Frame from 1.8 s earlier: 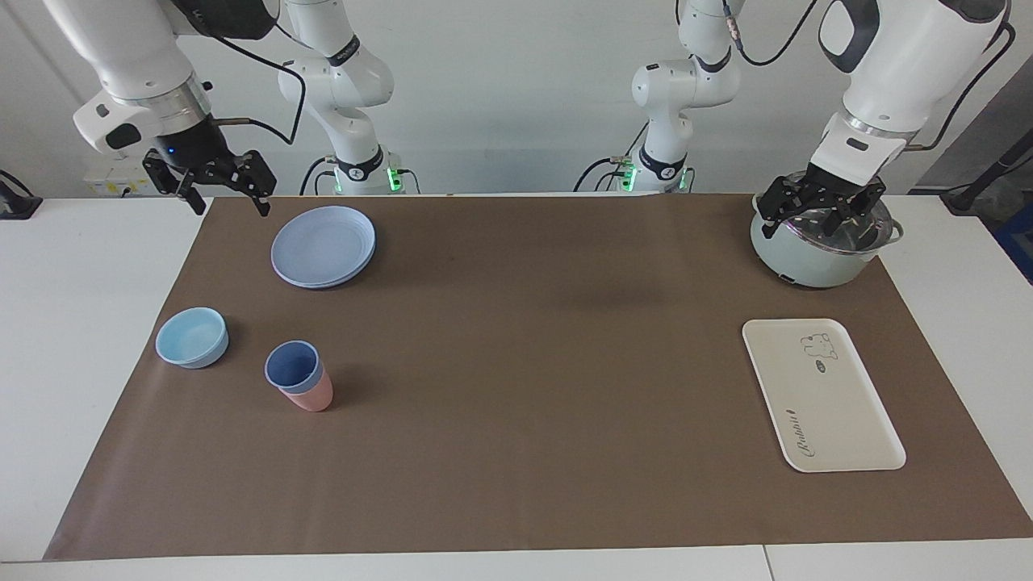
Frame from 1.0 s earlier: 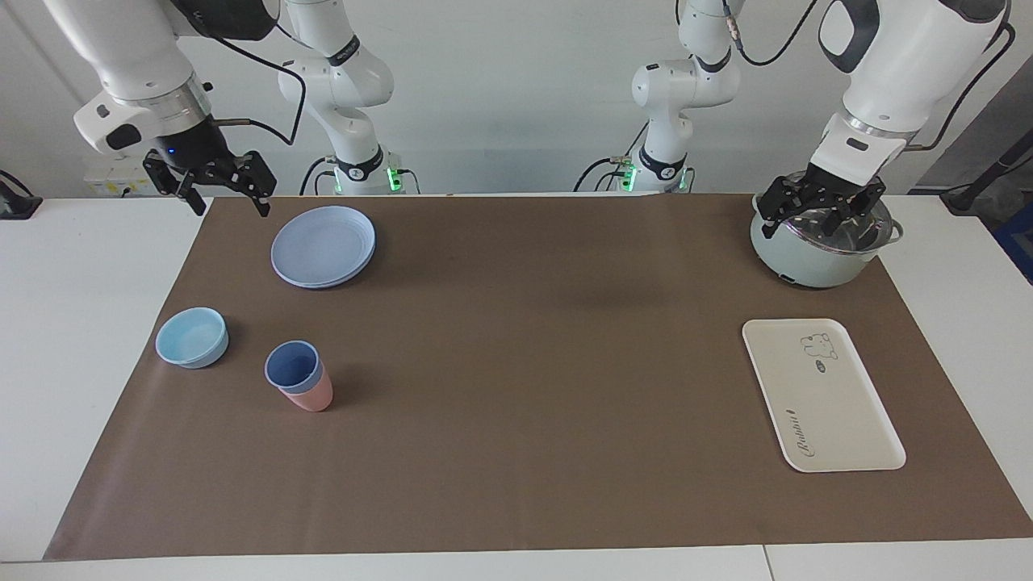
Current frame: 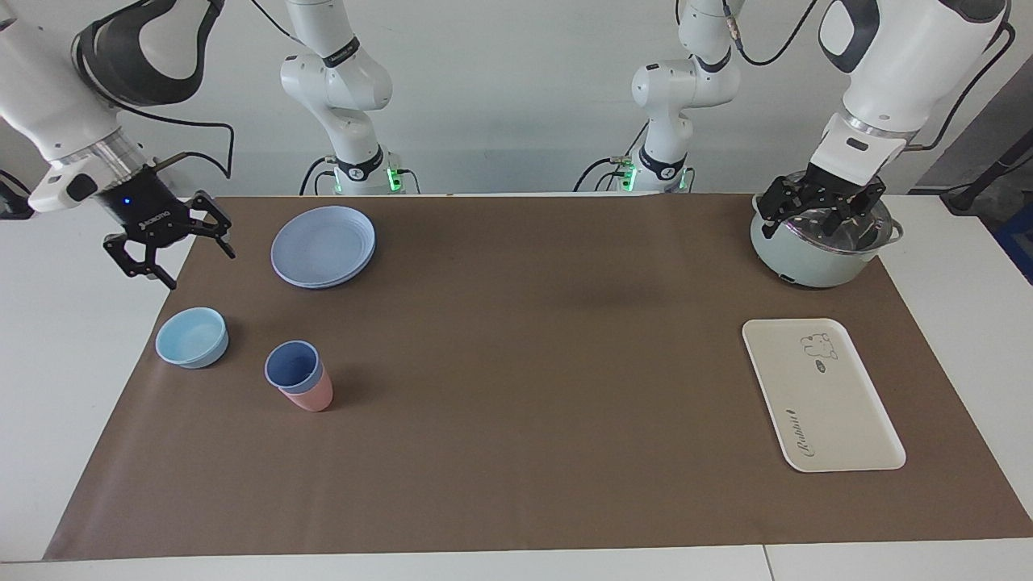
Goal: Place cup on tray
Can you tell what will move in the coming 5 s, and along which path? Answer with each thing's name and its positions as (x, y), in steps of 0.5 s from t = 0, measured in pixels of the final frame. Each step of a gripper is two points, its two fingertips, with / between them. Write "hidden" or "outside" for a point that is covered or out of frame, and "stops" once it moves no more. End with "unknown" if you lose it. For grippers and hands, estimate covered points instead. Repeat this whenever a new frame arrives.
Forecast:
blue cup: (297, 373) (297, 373) (297, 373) (299, 373) (302, 374) (303, 374) (305, 375) (313, 372) (333, 357) (372, 336) (425, 314)
pink cup: (303, 382) (303, 382) (303, 382) (304, 383) (308, 384) (308, 384) (310, 385) (317, 382) (335, 362) (368, 335) (417, 311)
robot's left gripper: (770, 234)/(826, 231) (770, 234)/(826, 231) (770, 234)/(826, 231) (770, 234)/(826, 231) (770, 234)/(826, 231) (770, 234)/(826, 231) (770, 234)/(826, 231) (769, 234)/(825, 231) (767, 232)/(823, 230) (761, 235)/(812, 239) (675, 310)/(705, 304)
robot's right gripper: (176, 287)/(230, 259) (199, 357)/(242, 320) (247, 389)/(284, 350) (272, 397)/(309, 358) (282, 397)/(319, 359) (290, 398)/(326, 360) (300, 400)/(332, 368) (298, 405)/(333, 374) (322, 383)/(360, 350) (352, 359)/(394, 332) (395, 326)/(438, 304)

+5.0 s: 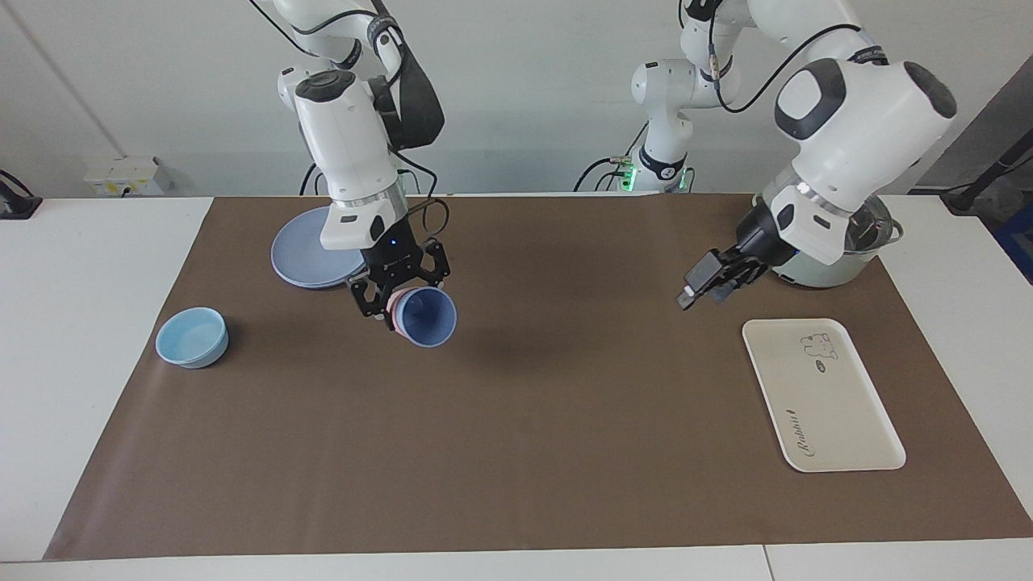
blue cup: (423, 315) (459, 301) (484, 293) (483, 294) (483, 294) (483, 293) (485, 293) (500, 300) (638, 365) (793, 381) (899, 391)
pink cup: (415, 311) (446, 298) (466, 289) (465, 290) (465, 290) (465, 290) (464, 290) (462, 292) (460, 294) (385, 323) (322, 356)
robot's left gripper: (682, 306)/(713, 300) (605, 341)/(625, 332) (554, 324)/(571, 318) (518, 305)/(537, 299) (504, 296)/(524, 291) (493, 290)/(513, 286) (502, 292)/(505, 291) (526, 299)/(529, 299) (664, 357)/(666, 355) (850, 381)/(853, 379) (940, 380)/(942, 378)
robot's right gripper: (393, 328)/(436, 305) (436, 310)/(475, 289) (449, 305)/(486, 285) (449, 305)/(486, 285) (449, 305)/(486, 285) (449, 305)/(486, 285) (449, 305)/(486, 285) (447, 308)/(484, 288) (445, 308)/(483, 289) (384, 339)/(429, 317) (290, 376)/(337, 342)

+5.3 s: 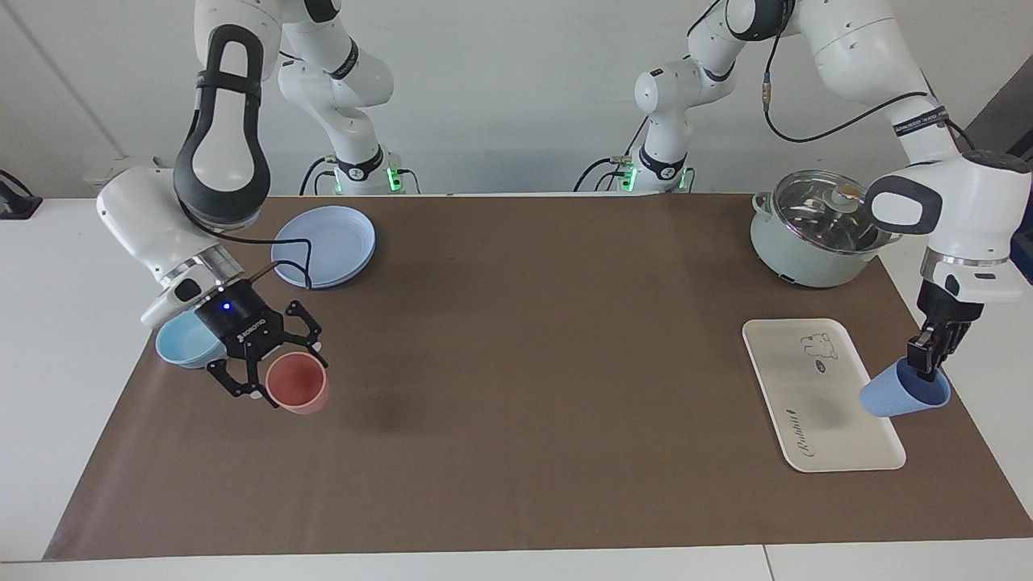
blue cup: (906, 389) (880, 399) (871, 397) stops
pink cup: (297, 382) (281, 394) (289, 404) (294, 406) stops
robot's left gripper: (930, 379)/(932, 378) (901, 389)/(903, 388) (888, 391)/(897, 386) (863, 374)/(895, 363) (799, 322)/(840, 316) (787, 267)/(842, 262) (788, 260)/(843, 254) (788, 263)/(842, 257) (765, 247)/(818, 242) (772, 229)/(826, 224) (775, 227)/(829, 222)
robot's right gripper: (281, 405)/(324, 370) (264, 413)/(305, 381) (265, 423)/(304, 391) (279, 421)/(316, 390) (276, 420)/(319, 384) (261, 418)/(308, 383) (266, 393)/(318, 357) (247, 376)/(304, 342) (231, 326)/(294, 302) (211, 277)/(276, 265) (215, 215)/(275, 216)

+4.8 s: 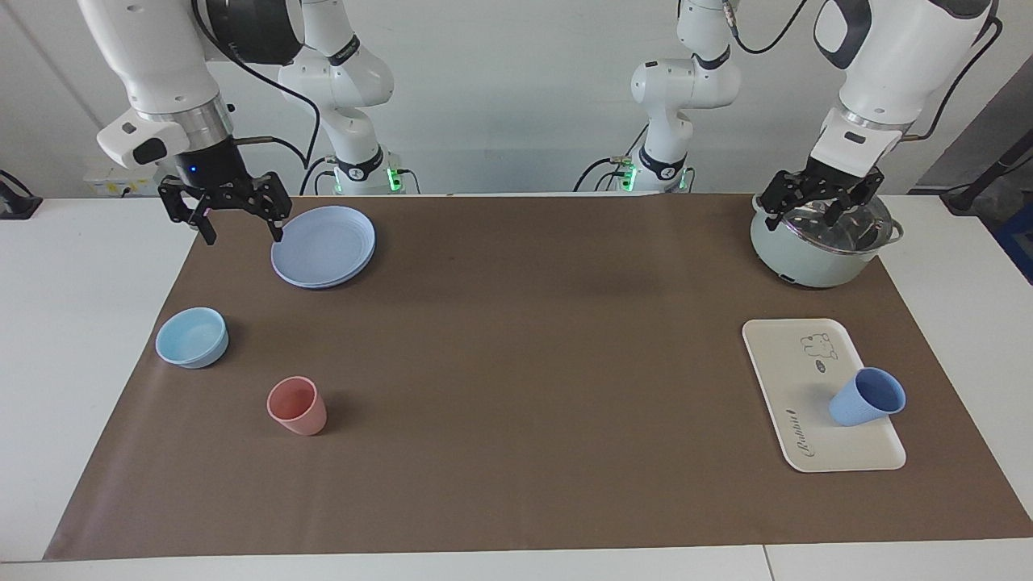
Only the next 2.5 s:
robot's right gripper: (214, 239)/(276, 237) (218, 198)/(276, 204) (199, 199)/(257, 204) (200, 203)/(258, 207) (204, 203)/(261, 207) (217, 204)/(275, 206)

